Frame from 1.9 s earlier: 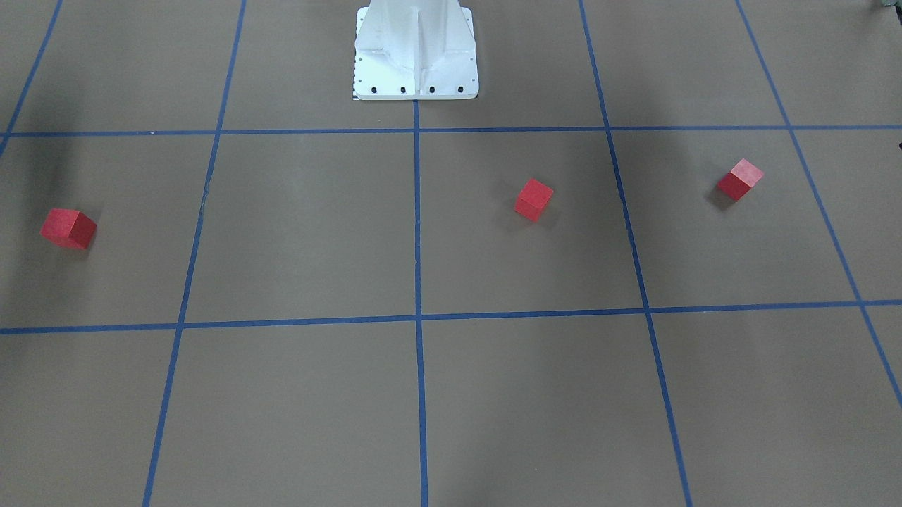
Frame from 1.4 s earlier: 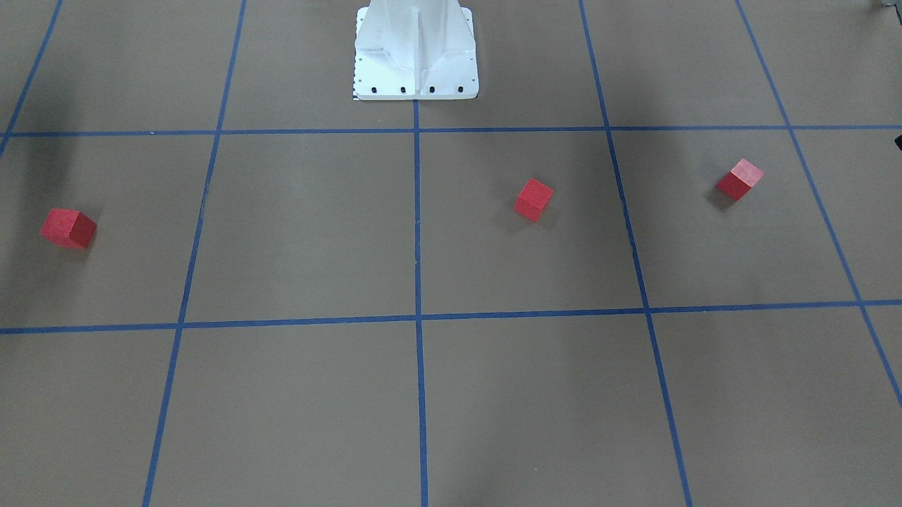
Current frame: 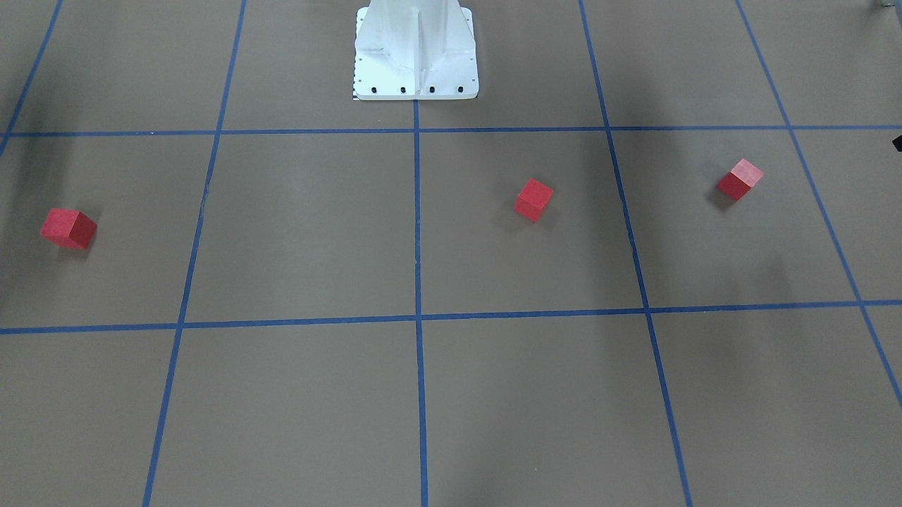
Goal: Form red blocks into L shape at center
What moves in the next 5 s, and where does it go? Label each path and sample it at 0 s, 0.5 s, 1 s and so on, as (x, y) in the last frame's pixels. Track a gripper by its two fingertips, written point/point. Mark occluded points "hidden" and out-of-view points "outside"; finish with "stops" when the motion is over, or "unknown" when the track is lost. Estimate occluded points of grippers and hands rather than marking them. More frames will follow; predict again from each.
red block: (69, 228) (69, 228) (69, 228) (69, 228) (72, 229) (75, 229) (134, 223) (262, 208) (365, 199) (384, 207) (404, 215)
robot's left gripper: outside/(899, 148) outside/(898, 147) outside/(897, 146) outside/(897, 146) outside/(897, 146) outside/(897, 144) outside/(895, 139) outside/(875, 134) (885, 135)/(852, 127) stops
robot's right gripper: outside outside (33, 213)/outside (74, 224)/(25, 223) (90, 228)/(41, 225) (89, 230)/(45, 227) (138, 232)/(110, 231) (290, 219)/(263, 218) (392, 197)/(365, 195) (422, 208)/(394, 207) (424, 214)/(397, 215)

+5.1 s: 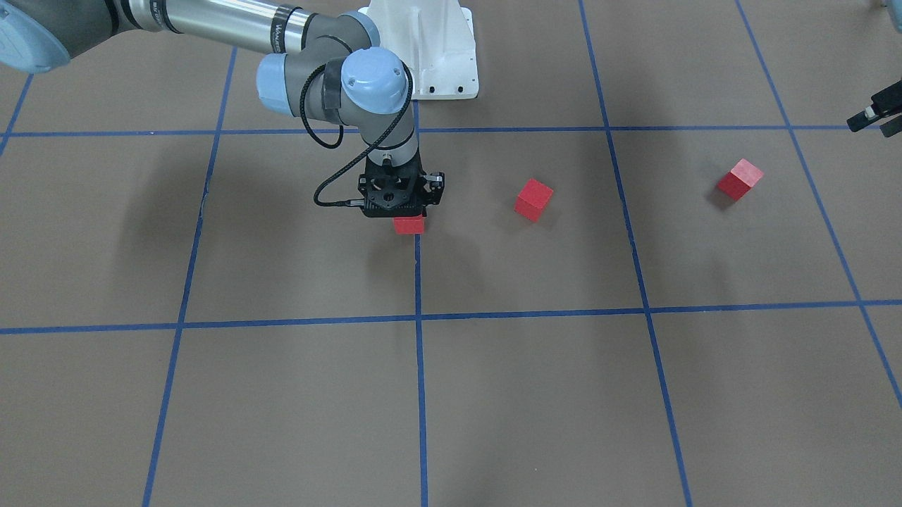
robot's left gripper: (882, 134)/(851, 128) (882, 134)/(851, 128) (883, 134)/(852, 128) (850, 145)/(819, 145) (726, 158)/(686, 167) (604, 161)/(567, 181) (564, 173)/(534, 200) (555, 181)/(528, 209) (552, 183)/(524, 210) (551, 188)/(525, 214) (534, 196)/(517, 212)
robot's right gripper: (424, 216)/(397, 217) (431, 221)/(403, 221) (431, 221)/(404, 222) (439, 219)/(393, 221) (384, 219)/(332, 221) (303, 227)/(250, 230) (292, 229)/(239, 231) stops

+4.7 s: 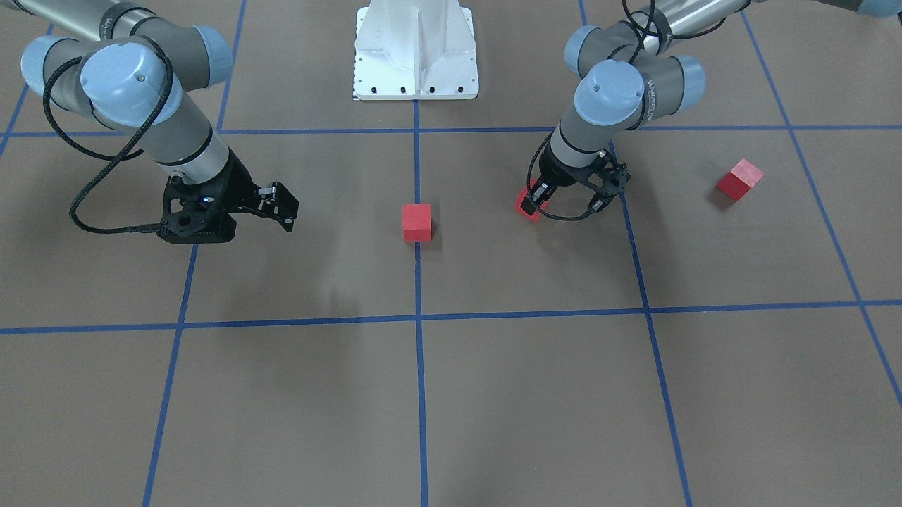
red block: (533, 200) (503, 210) (473, 219) (447, 229) (434, 240) (423, 247) stops
robot's left gripper: (546, 193)/(526, 215) (521, 198)/(501, 210) (489, 214)/(459, 214) (455, 247)/(425, 244) (442, 260)/(412, 257) (437, 258)/(407, 256) (433, 252)/(404, 251) stops

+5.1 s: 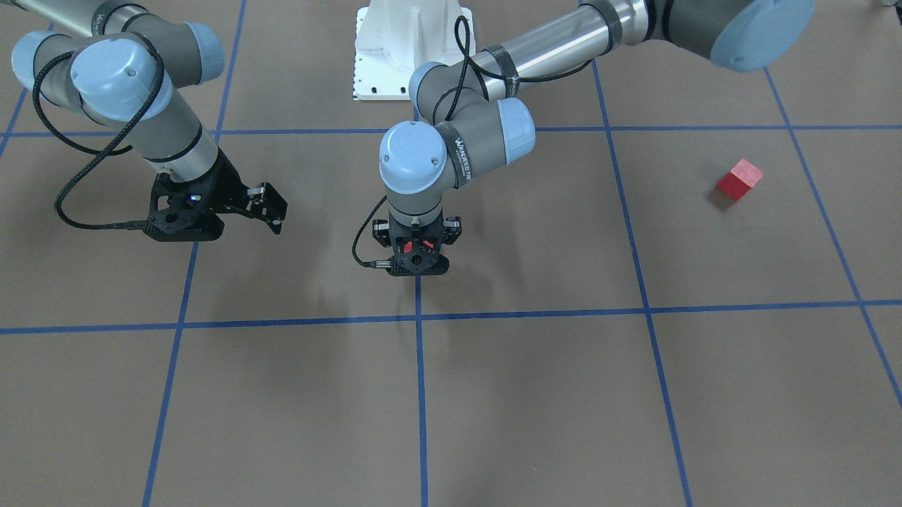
robot's left gripper: (431, 250)/(403, 251) (440, 247)/(393, 248) (456, 243)/(404, 243) (593, 216)/(542, 208) (751, 204)/(699, 184) (786, 192)/(740, 169) (775, 194)/(732, 172) (772, 194)/(728, 173) (762, 195)/(720, 174) (759, 195)/(718, 174) (751, 195)/(726, 182)

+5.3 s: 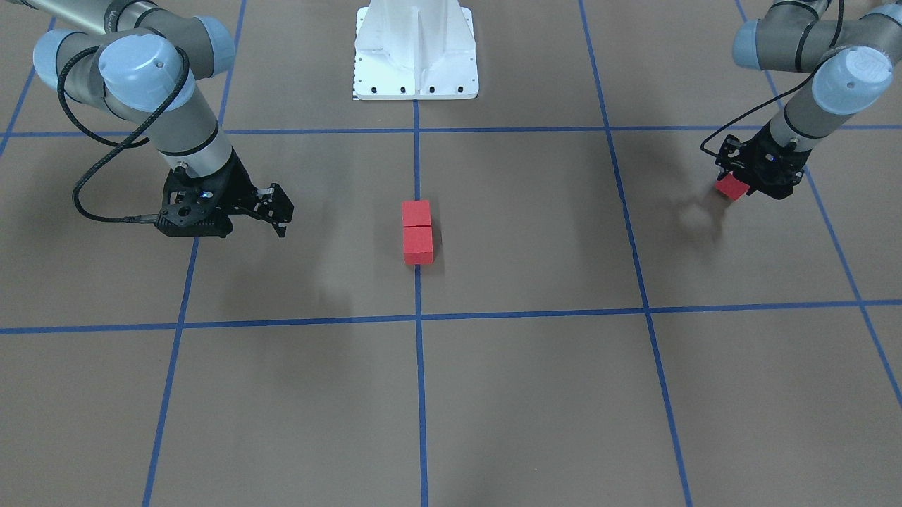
red block: (736, 180) (703, 179) (640, 193) (573, 209) (524, 225) (502, 243) (488, 249) (477, 248) (466, 244) (459, 242) (454, 242)
robot's left gripper: (747, 194)/(721, 181) (717, 189)/(687, 183) (657, 182)/(632, 194) (583, 202)/(569, 225) (527, 219)/(526, 247) (505, 232)/(512, 260) (500, 240)/(511, 267) (482, 235)/(492, 262) (473, 232)/(481, 258) (458, 229)/(466, 256) (456, 230)/(464, 256)
robot's right gripper: (282, 235)/(228, 236) (281, 233)/(227, 234) (270, 229)/(216, 231) (242, 236)/(187, 235) (195, 238)/(140, 234) (170, 237)/(115, 233) stops

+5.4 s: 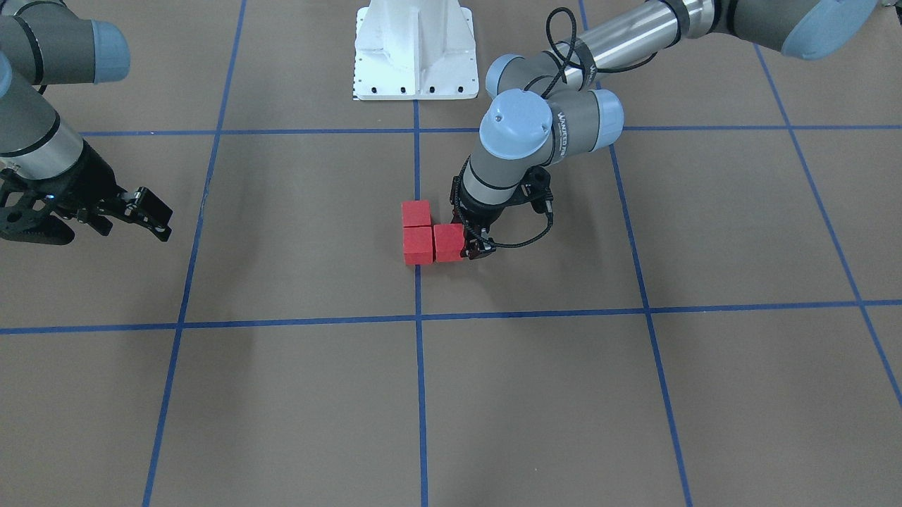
robot's left gripper: (456, 230)/(464, 256) (455, 229)/(463, 255) (455, 229)/(464, 255) (455, 229)/(463, 255) (455, 229)/(463, 255) (454, 229)/(462, 254) (454, 229)/(462, 255) (453, 228)/(461, 254) (452, 227)/(461, 256) (449, 218)/(461, 260) (460, 205)/(472, 247)

